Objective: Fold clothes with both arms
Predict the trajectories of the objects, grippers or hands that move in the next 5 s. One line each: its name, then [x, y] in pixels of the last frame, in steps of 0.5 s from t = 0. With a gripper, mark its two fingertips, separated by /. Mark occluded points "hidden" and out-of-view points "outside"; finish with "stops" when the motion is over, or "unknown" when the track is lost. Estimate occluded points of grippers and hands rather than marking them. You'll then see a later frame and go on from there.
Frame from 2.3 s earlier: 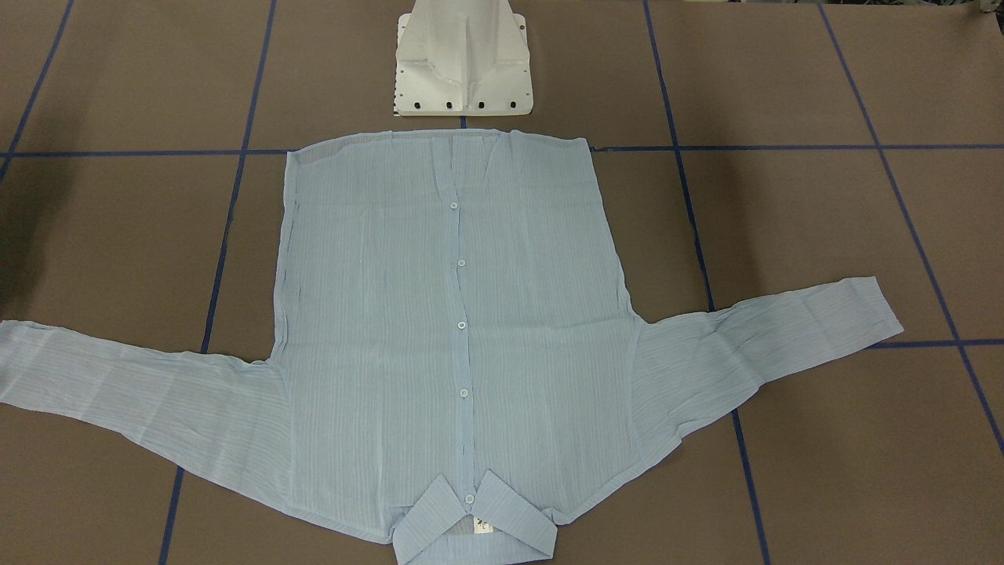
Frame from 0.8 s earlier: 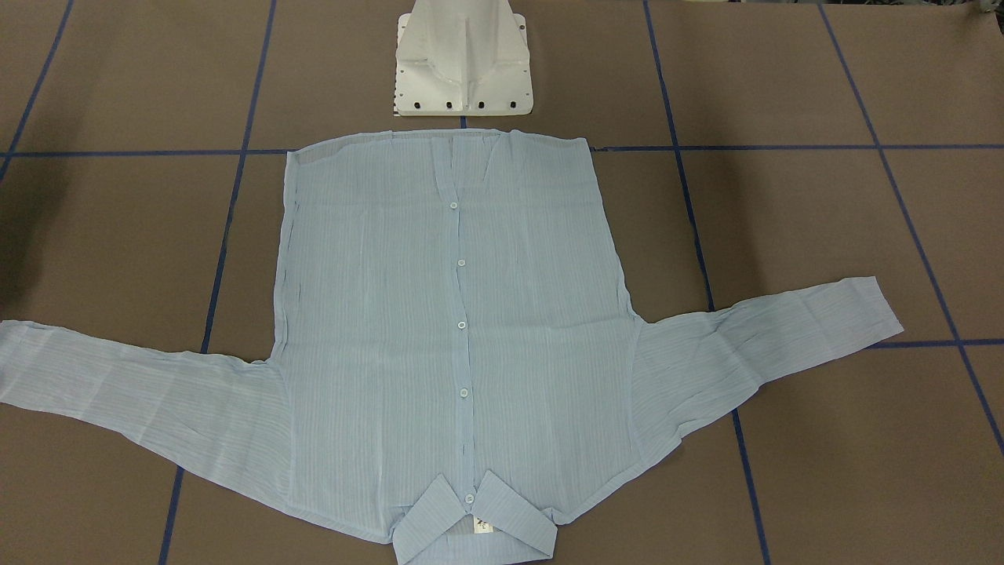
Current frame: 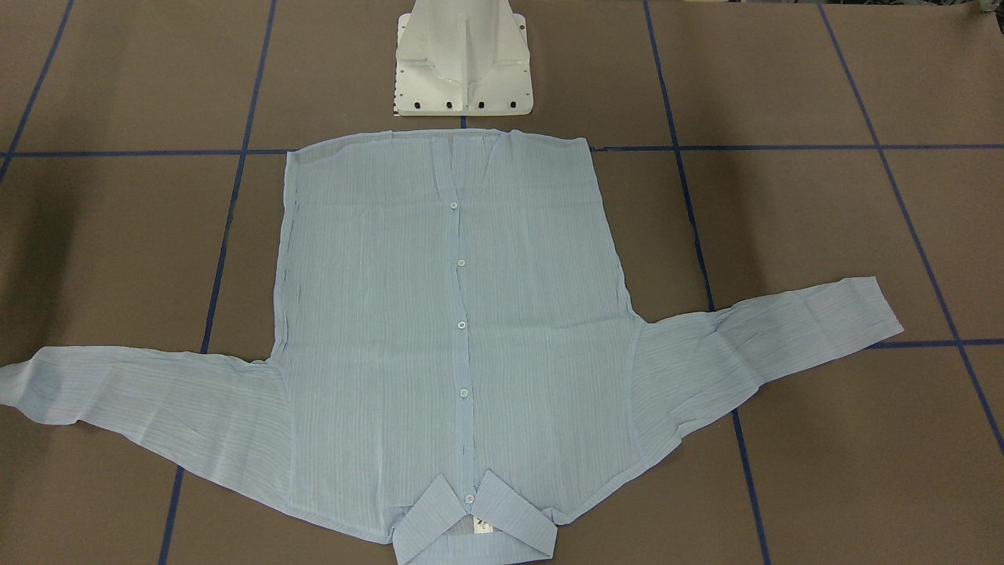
light blue button-up shirt: [450, 348] [460, 347] [469, 346] [479, 345] stops
robot's left gripper: outside outside outside outside outside outside outside outside outside outside outside/[988, 248]
robot's right gripper: outside [23, 377]/[23, 377] [244, 388]/[244, 388] [420, 370]/[420, 370] [492, 368]/[492, 368] [551, 356]/[551, 356] [565, 351]/[565, 351] [599, 347]/[557, 347] [597, 364]/[525, 362] [440, 390]/[362, 395] [202, 379]/[114, 398]

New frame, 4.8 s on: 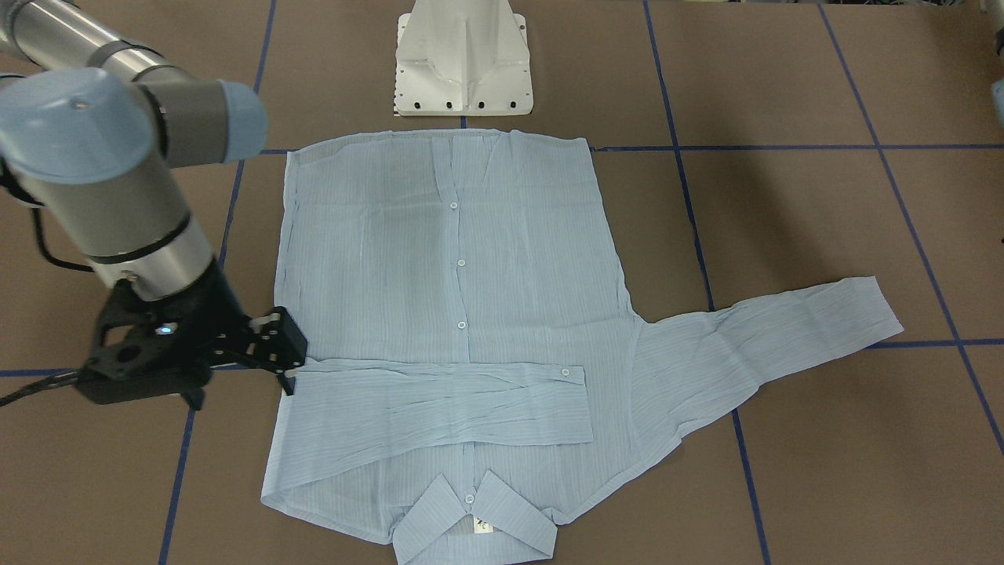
robot's left gripper: outside outside/[957, 258] [942, 292]/[893, 280] [895, 291]/[865, 285] [885, 285]/[858, 281] [877, 281]/[849, 276] [876, 280]/[848, 276] [874, 281]/[850, 277] [863, 279]/[863, 279] [851, 280]/[850, 280] [799, 306]/[799, 306]
robot's right gripper: [308, 390]/[224, 403] [106, 354]/[18, 378] [66, 327]/outside stops

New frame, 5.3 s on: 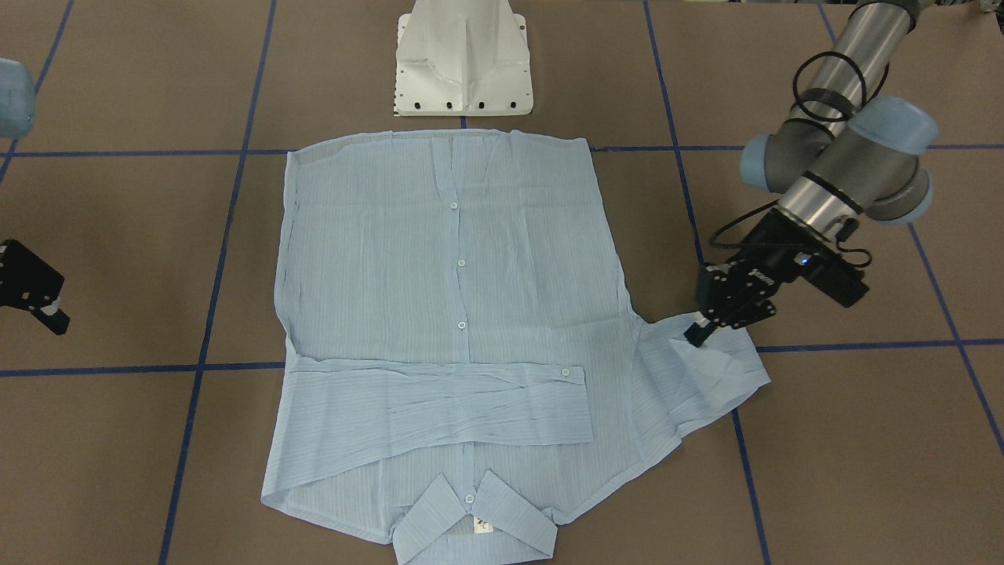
robot's left gripper: [714, 338]/[714, 338] [537, 359]/[537, 359] [425, 336]/[425, 336] [391, 321]/[391, 321] [377, 307]/[376, 307] [395, 312]/[348, 293] [455, 306]/[400, 286] [571, 245]/[520, 223] [611, 172]/[566, 159] [595, 136]/[556, 131] [588, 137]/[559, 135]
robot's right gripper: [62, 329]/outside [61, 330]/outside [62, 331]/outside [61, 331]/outside [62, 331]/outside [68, 331]/outside [153, 319]/[74, 330] [252, 225]/[188, 230] [298, 165]/[243, 167] [311, 155]/[257, 156] [311, 155]/[257, 157]

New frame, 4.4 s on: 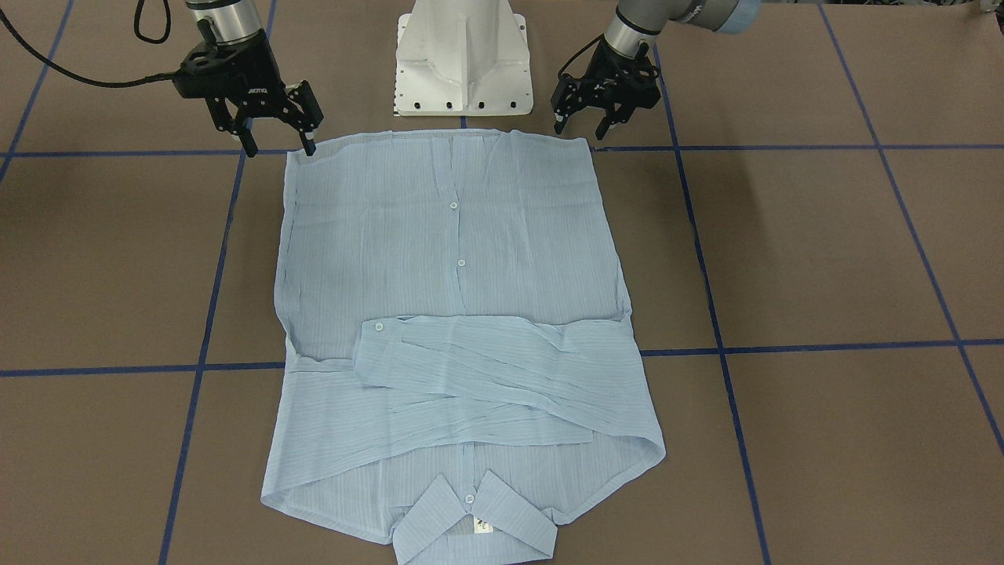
robot's left gripper: [598, 142]/[557, 135] [589, 136]/[558, 134] [585, 141]/[563, 140] [591, 149]/[573, 149] [580, 150]/[571, 150] [563, 148]/[563, 148] stops
robot's right gripper: [311, 155]/[257, 156] [311, 155]/[257, 156] [311, 156]/[257, 157] [311, 157]/[258, 158] [311, 157]/[257, 158] [303, 156]/[251, 158] [278, 158]/[231, 157] [282, 157]/[245, 156] [296, 160]/[267, 160] [304, 168]/[280, 167] [293, 169]/[289, 169]

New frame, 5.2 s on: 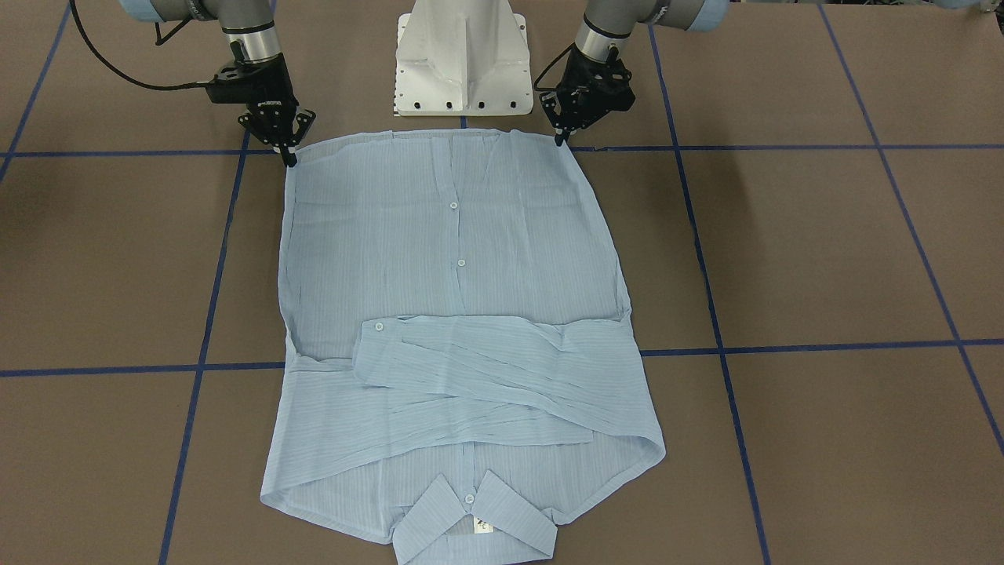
light blue button-up shirt: [457, 341] [446, 309] [436, 280] [440, 292] [443, 303] [444, 315] [444, 328] stops
robot's left gripper: [558, 145]/[558, 145] [552, 135]/[552, 135] [542, 46]/[542, 46] [563, 42]/[563, 42] [584, 150]/[583, 150] [612, 238]/[611, 238] [624, 315]/[624, 315] [634, 350]/[633, 350] [628, 363]/[628, 363] [630, 366]/[629, 366] [668, 344]/[621, 335]
robot's right gripper: [292, 168]/[292, 168] [286, 146]/[286, 146] [258, 71]/[258, 71] [259, 59]/[259, 59] [282, 150]/[281, 150] [267, 254]/[267, 254] [253, 354]/[253, 354] [250, 392]/[249, 392] [262, 404]/[262, 404] [257, 409]/[255, 409] [277, 407]/[222, 403]

